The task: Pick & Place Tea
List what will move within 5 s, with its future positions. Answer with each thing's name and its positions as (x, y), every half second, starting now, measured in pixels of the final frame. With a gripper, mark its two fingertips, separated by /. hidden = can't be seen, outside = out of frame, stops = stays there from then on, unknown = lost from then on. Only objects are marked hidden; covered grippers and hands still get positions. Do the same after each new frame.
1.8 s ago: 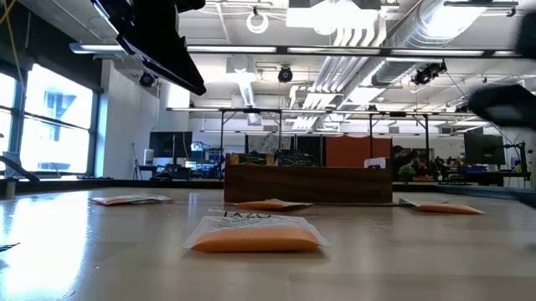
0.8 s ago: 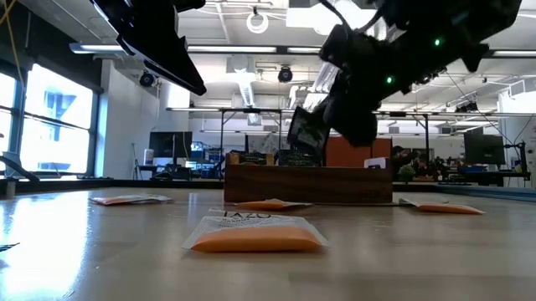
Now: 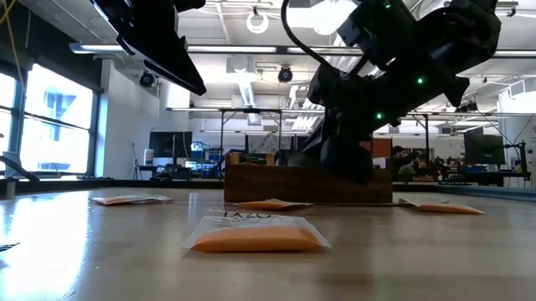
black tea packet: (3, 248) (3, 248) (3, 248) (3, 248) (3, 248) (3, 248) hidden (35, 218) (116, 216) (164, 214) (164, 214)
robot's left gripper: (205, 90)/(203, 83) (175, 87)/(163, 69) (51, 126)/(9, 94) outside outside outside outside (66, 242)/(65, 242) (180, 200)/(180, 200) (173, 173)/(173, 173) (154, 120)/(154, 120)
robot's right gripper: (305, 152)/(306, 145) (273, 98)/(278, 90) (267, 85)/(271, 79) (254, 55)/(257, 47) (247, 23)/(251, 18) (247, 23)/(251, 19) (246, 9)/(249, 6) outside/(249, 2) (191, 83)/(190, 81) (200, 135)/(200, 135) (203, 145)/(203, 145)

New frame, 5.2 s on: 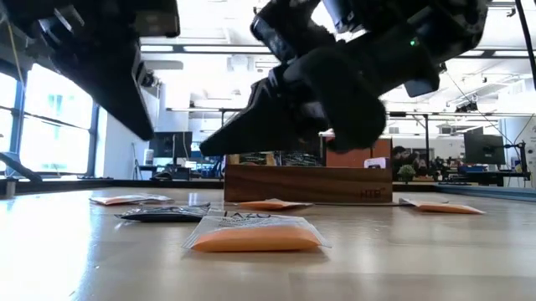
black tea packet: (164, 214) (164, 214) (164, 213) (165, 211) (177, 210) (214, 195) (263, 171) (302, 154) (303, 166) (304, 170) (304, 171)
robot's left gripper: (155, 139)/(155, 139) (161, 198)/(160, 197) (168, 205)/(166, 206) (158, 227)/(155, 230) (155, 229)/(155, 230) (256, 145)/(256, 145) (289, 111)/(289, 111) (291, 145)/(291, 145) (291, 147)/(294, 149) (280, 145)/(285, 146) (229, 76)/(233, 75)
robot's right gripper: (202, 147)/(202, 147) (212, 180)/(212, 180) (205, 199)/(205, 199) (201, 195)/(201, 195) (214, 191)/(214, 191) (358, 158)/(358, 158) (387, 127)/(387, 127) (393, 99)/(393, 99) (392, 99)/(392, 99) (399, 92)/(399, 93) (395, 79)/(394, 79)

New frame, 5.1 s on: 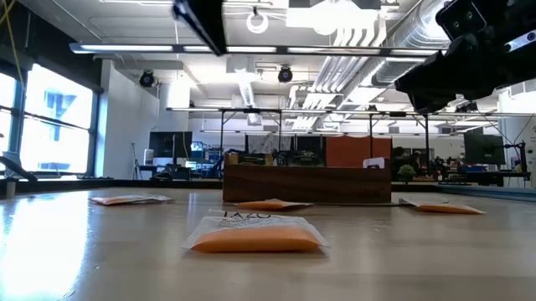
orange Tazo tea packet: (442, 207) (442, 207) (442, 207) (431, 194) (416, 178) (380, 151) (341, 139) (342, 161) (341, 171) (341, 176) hidden
orange Tazo tea packet: (256, 232) (256, 232) (256, 232) (256, 232) (256, 232) (256, 232) (256, 232) (256, 232) (256, 232) (256, 232) (247, 226)
robot's left gripper: (222, 58)/(226, 57) (166, 23)/(170, 23) (161, 27)/(164, 28) (152, 42)/(155, 43) (149, 43)/(153, 44) (150, 43)/(154, 44) (152, 42)/(156, 43) (151, 42)/(155, 44) (145, 43)/(148, 44) (106, 23)/(107, 22) (105, 89)/(106, 85)
robot's right gripper: (396, 83)/(395, 84) (360, 126)/(350, 130) (418, 176)/(406, 172) (436, 213)/(431, 209) (424, 217)/(424, 216) (372, 142)/(372, 142) (341, 136)/(341, 136) (343, 163)/(343, 159) (345, 145)/(345, 138) (287, 95)/(282, 103) (256, 226)/(250, 221)

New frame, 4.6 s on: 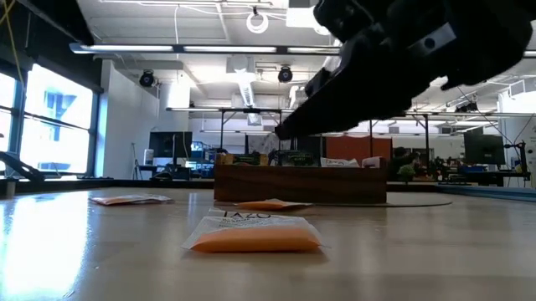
orange Tazo tea packet: (256, 232) (245, 225) (260, 193) (316, 134) (330, 144) (341, 155) (348, 167) (347, 173) stops
robot's left gripper: (95, 40)/(97, 41) (109, 96)/(110, 90) (105, 112)/(105, 107) stops
robot's right gripper: (286, 121)/(278, 127) (255, 232)/(250, 226) (268, 229)/(268, 228) (322, 91)/(322, 91) (330, 129)/(330, 129) (341, 132)/(341, 132) (343, 145)/(341, 142) (333, 151)/(329, 141) (289, 142)/(292, 143) (283, 193)/(288, 191) (286, 213)/(287, 212)

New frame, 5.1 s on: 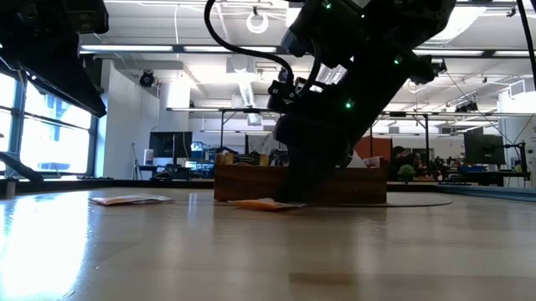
orange Tazo tea packet: (266, 204) (275, 208) (278, 209) (278, 209) (294, 206) (322, 138) (333, 136) (339, 155) (345, 170) (348, 170) (350, 171)
robot's right gripper: (287, 215)/(287, 215) (285, 197)/(285, 197) (282, 197)/(281, 193) (292, 207)/(296, 203) (307, 222)/(307, 222) (326, 100)/(327, 99) (350, 127)/(350, 127) (349, 135)/(350, 128) (341, 145)/(342, 141) (348, 168)/(348, 168) (341, 161)/(341, 160)

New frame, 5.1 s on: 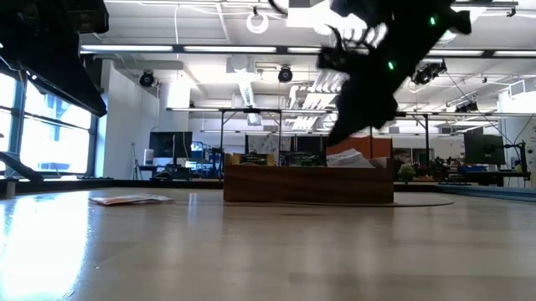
orange Tazo tea packet: (131, 200) (131, 200) (131, 200) (131, 200) (131, 200) (131, 200) (134, 200) (153, 203) (172, 206) (180, 208) (180, 209)
robot's left gripper: (105, 112)/(105, 107) (94, 116)/(93, 109) (103, 112)/(103, 106) (118, 104)/(119, 98) (116, 105)/(117, 100) (102, 118)/(102, 113) (115, 177)/(121, 178) (162, 201)/(168, 196) (168, 164)/(173, 161) (125, 188)/(127, 189) (139, 210)/(142, 213)
robot's right gripper: (330, 148)/(330, 148) (238, 57)/(239, 58) (173, 89)/(180, 91) (153, 160)/(164, 161) (151, 180)/(162, 178) (135, 163)/(146, 160) (235, 158)/(236, 151) (315, 160)/(315, 150) (253, 204)/(262, 199) (215, 187)/(229, 188) (213, 207)/(228, 207)

